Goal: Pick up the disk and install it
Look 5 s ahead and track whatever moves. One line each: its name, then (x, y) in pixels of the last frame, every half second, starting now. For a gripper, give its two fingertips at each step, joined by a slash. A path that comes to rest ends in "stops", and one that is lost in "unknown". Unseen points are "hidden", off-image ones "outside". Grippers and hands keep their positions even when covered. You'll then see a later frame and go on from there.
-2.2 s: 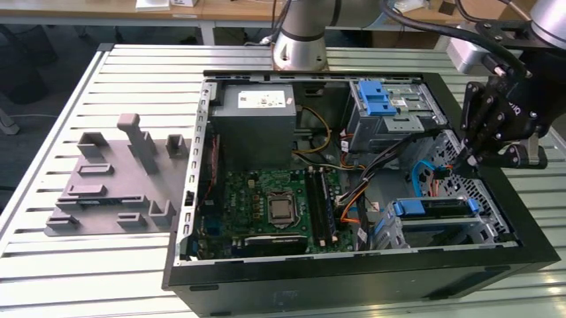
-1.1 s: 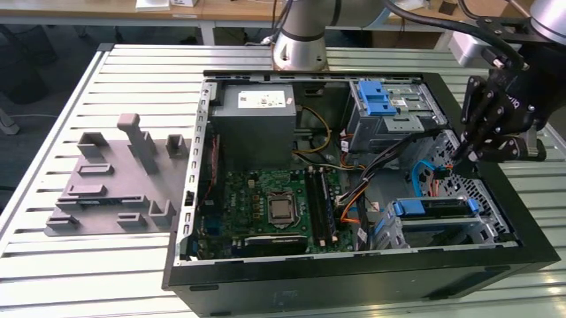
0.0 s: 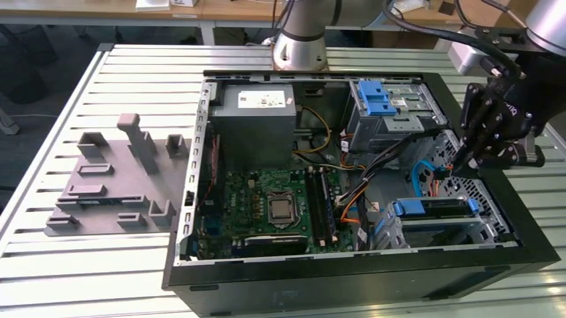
gripper: (461, 163)/(465, 172) (460, 162)/(463, 171) (460, 162)/(463, 170) (461, 163)/(464, 171) (461, 166)/(463, 169) (458, 166)/(460, 170) (460, 166)/(462, 170) (461, 170)/(463, 173) (461, 175)/(463, 179) (461, 179)/(463, 183) (460, 182)/(462, 186)

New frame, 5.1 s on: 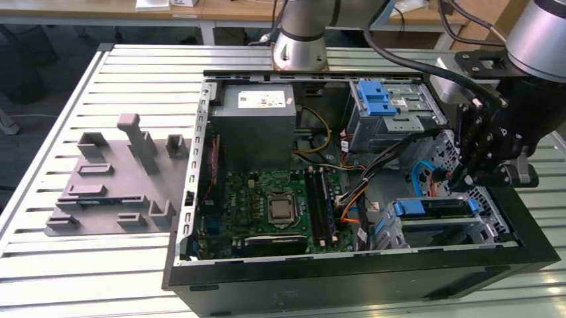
gripper: (460, 182)/(462, 186) (459, 184)/(461, 189) (460, 188)/(462, 192) (459, 189)/(461, 193) (456, 190)/(458, 194) (455, 190)/(457, 194) stops

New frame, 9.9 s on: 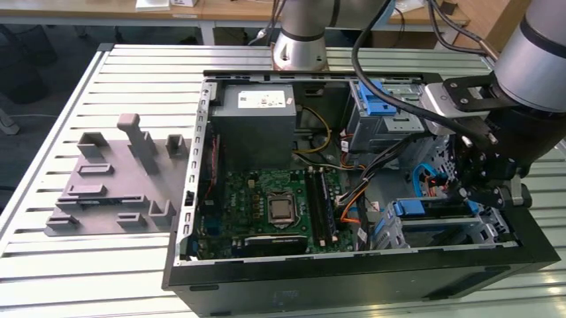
gripper: (457, 195)/(457, 195) (458, 193)/(458, 194) (459, 192)/(459, 192) (459, 191)/(459, 192) (457, 191)/(457, 191) (455, 190)/(455, 191) (454, 189)/(454, 190) (452, 188)/(452, 189) (451, 186)/(451, 187) (452, 183)/(452, 184) (451, 181)/(451, 181)

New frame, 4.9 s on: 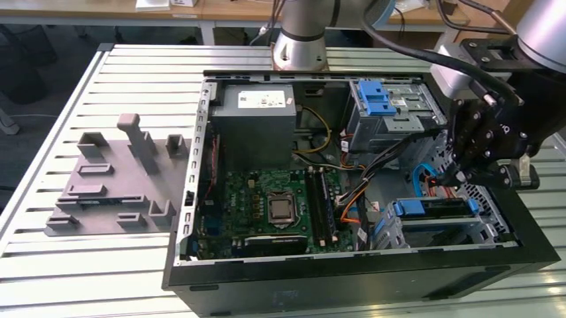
gripper: (451, 181)/(451, 181) (450, 179)/(450, 180) (449, 177)/(449, 178) (446, 174)/(447, 176) (444, 170)/(447, 177) (440, 168)/(445, 178) (438, 171)/(443, 180) (438, 173)/(442, 180) (438, 174)/(440, 178) (438, 177)/(440, 181) (440, 182)/(442, 186)

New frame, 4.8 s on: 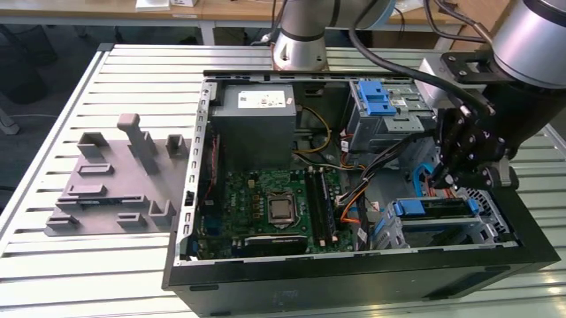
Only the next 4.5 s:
gripper: (440, 180)/(442, 184) (440, 183)/(442, 187) (440, 187)/(442, 191) (441, 191)/(443, 195) (441, 194)/(443, 198) stops

